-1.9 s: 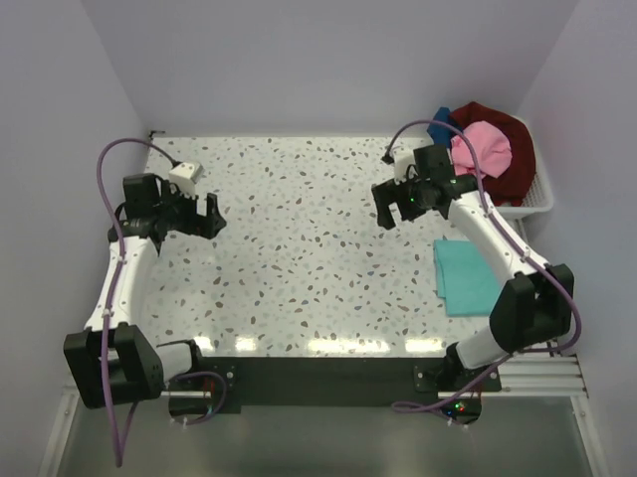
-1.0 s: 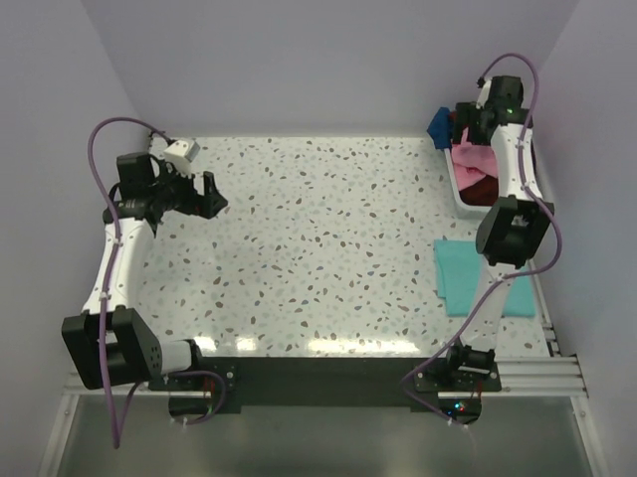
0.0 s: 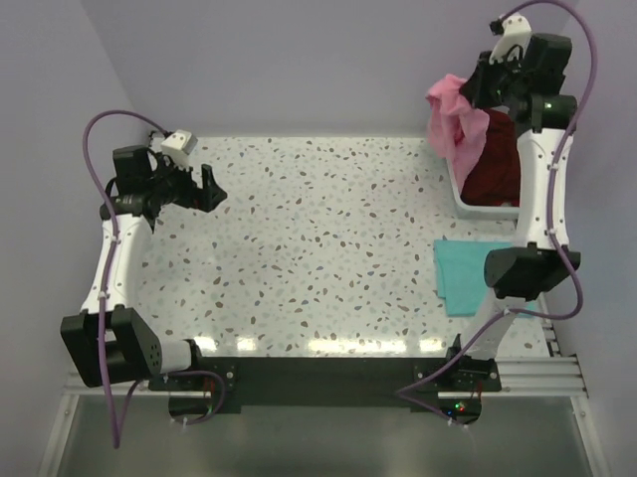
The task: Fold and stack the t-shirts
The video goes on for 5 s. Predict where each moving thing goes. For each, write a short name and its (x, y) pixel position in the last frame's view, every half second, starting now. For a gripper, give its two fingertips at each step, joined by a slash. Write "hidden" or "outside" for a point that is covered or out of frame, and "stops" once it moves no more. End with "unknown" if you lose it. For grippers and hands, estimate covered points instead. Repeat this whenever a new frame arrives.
pink t-shirt: (458, 127) (359, 175) (309, 246) (308, 253) (308, 253) (307, 253) (305, 253) (304, 244) (304, 238) (306, 241) (301, 245)
robot's left gripper: (197, 184)/(226, 194) (196, 179)/(225, 188) (218, 197)/(241, 213) (227, 232)/(242, 241) (224, 226)/(241, 234) (224, 225)/(240, 231) (219, 225)/(231, 228) (208, 227)/(208, 227) (175, 233)/(175, 233) (197, 221)/(209, 226) (221, 233)/(232, 238)
robot's right gripper: (463, 88)/(463, 88) (399, 35)/(403, 32) (399, 179)/(420, 179) (347, 268)/(357, 256) (313, 312)/(317, 292) (267, 321)/(270, 300) (264, 309)/(264, 309) (358, 191)/(358, 191) (422, 218)/(422, 218) (421, 264)/(421, 264) (395, 293)/(395, 292)

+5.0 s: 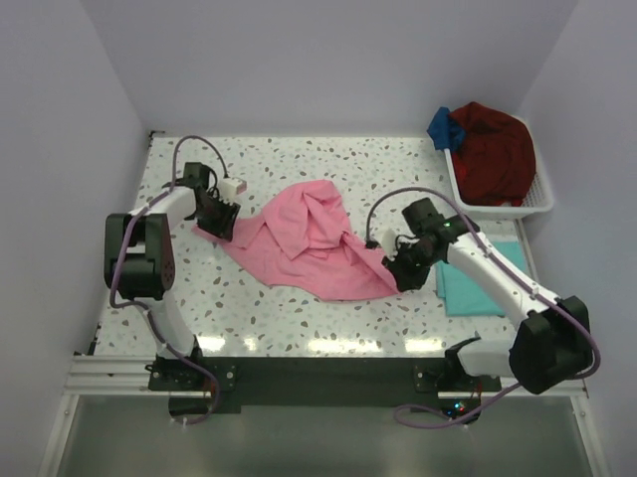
pink t-shirt: (302, 244) (295, 256) (287, 272) (284, 276) (284, 274) (284, 273) (283, 270) (284, 264) (284, 265) (284, 265) (283, 257)
robot's left gripper: (221, 234)/(232, 239) (223, 225)/(234, 229) (226, 213)/(237, 217) (221, 216)/(235, 218) (217, 217)/(230, 219) (216, 217)/(230, 219) (214, 217)/(228, 218) (199, 213)/(215, 215) (189, 207)/(202, 208) (191, 200)/(202, 201) (196, 185)/(196, 185)
robot's right gripper: (400, 289)/(400, 289) (336, 356)/(336, 356) (294, 270)/(299, 246) (269, 278)/(273, 251) (266, 276)/(265, 257) (274, 250)/(274, 250) (312, 176)/(312, 175) (347, 169)/(347, 169) (356, 181)/(356, 180) (357, 181)/(357, 181) (362, 175)/(362, 175)

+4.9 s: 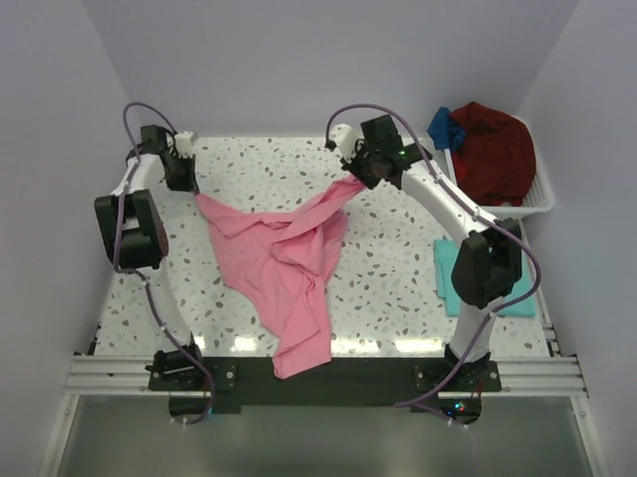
pink t-shirt: (283, 264) (283, 206) (290, 162) (293, 161) (277, 234) (294, 253) (301, 247) stops
robot's left gripper: (198, 190)/(198, 190) (177, 136)/(177, 136) (104, 54)/(104, 54) outside (40, 47)/(40, 47) (189, 133)/(189, 133) (206, 141)/(206, 141) (213, 140)/(213, 140) (209, 138)/(219, 138) (235, 160)/(245, 164) (235, 174)/(245, 179)
robot's right gripper: (361, 177)/(361, 177) (376, 140)/(376, 140) (429, 74)/(429, 73) (504, 92)/(505, 92) (447, 101)/(447, 100) (388, 165)/(388, 164) (387, 166)/(387, 166) (387, 154)/(390, 151) (389, 172)/(405, 159) (390, 186)/(401, 176) (391, 198)/(401, 190)

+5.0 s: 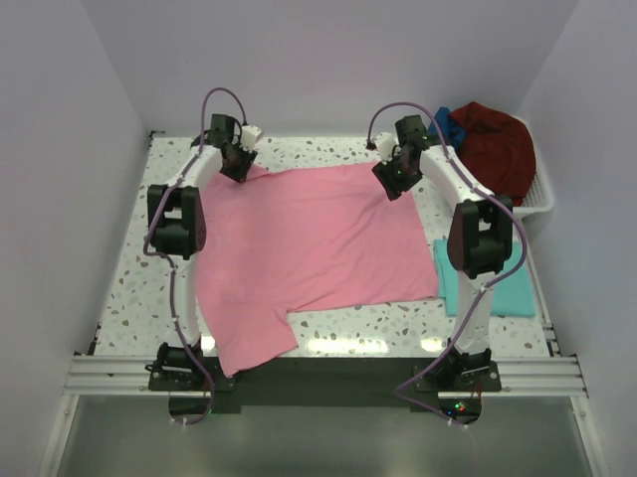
pink t-shirt: (302, 246) (302, 246) (302, 246) (302, 245) (301, 245) (300, 244) (300, 242) (296, 227) (294, 221) stops
robot's left gripper: (235, 174)/(245, 180) (236, 175)/(241, 178) (239, 174)/(239, 174) (262, 153)/(262, 153) (263, 124)/(279, 136) (212, 171)/(230, 179) (213, 193)/(230, 199) (214, 169)/(234, 178) (217, 194)/(234, 213) (221, 247)/(236, 264) (215, 249)/(230, 266)
robot's right gripper: (391, 198)/(401, 190) (391, 198)/(402, 190) (392, 201)/(402, 192) (395, 208)/(404, 200) (397, 209)/(407, 200) (406, 237)/(414, 228) (406, 253)/(414, 245) (392, 231)/(403, 222) (415, 273)/(419, 261) (412, 281)/(415, 270) (415, 286)/(416, 278)

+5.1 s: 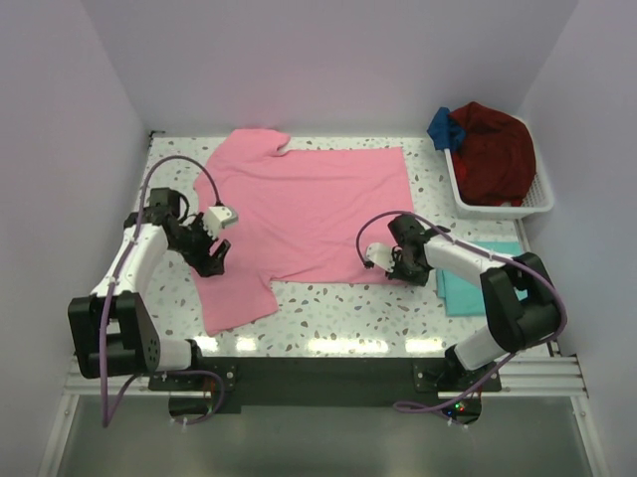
pink t-shirt: (294, 221) (294, 221) (294, 220) (294, 220) (296, 217) (297, 210) (298, 205) stops
robot's left gripper: (210, 254)/(224, 272) (202, 287)/(206, 308) (202, 297)/(203, 303) (200, 294)/(200, 294) (192, 280)/(192, 280) (198, 231)/(198, 231) (202, 214)/(202, 214) (205, 210)/(205, 210) (208, 208)/(208, 208) (208, 208)/(208, 208) (184, 214)/(193, 222)
robot's right gripper: (415, 283)/(416, 280) (415, 280)/(415, 280) (415, 280)/(415, 280) (417, 279)/(417, 279) (427, 281)/(427, 281) (421, 257)/(421, 257) (419, 241)/(419, 241) (417, 230)/(417, 230) (418, 231)/(418, 231) (417, 224)/(417, 223) (425, 219)/(433, 208)

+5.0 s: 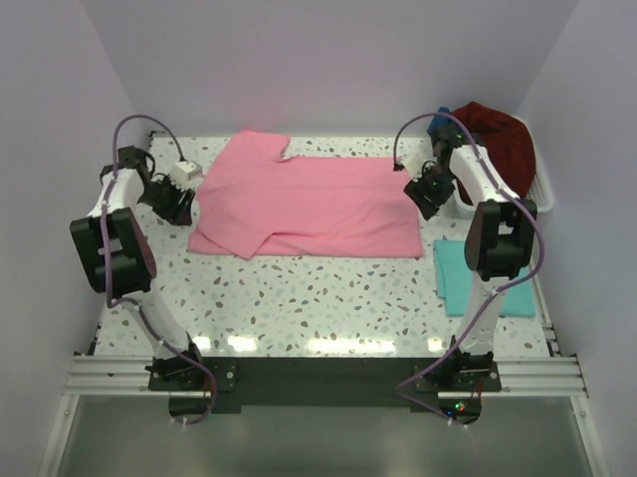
robot's left gripper: (184, 214)/(193, 222) (192, 233)/(202, 238) (193, 237)/(204, 243) (196, 243)/(201, 245) (188, 247)/(188, 247) (186, 240)/(194, 246) (234, 266)/(241, 277) (247, 270)/(251, 275) (253, 236)/(253, 236) (261, 213)/(265, 219) (214, 216)/(227, 228)
robot's right gripper: (425, 219)/(433, 208) (418, 248)/(429, 243) (416, 252)/(424, 250) (419, 251)/(419, 251) (424, 254)/(424, 254) (422, 262)/(433, 257) (419, 249)/(429, 245) (417, 250)/(427, 246) (417, 251)/(427, 248) (417, 257)/(427, 253) (400, 255)/(409, 250)

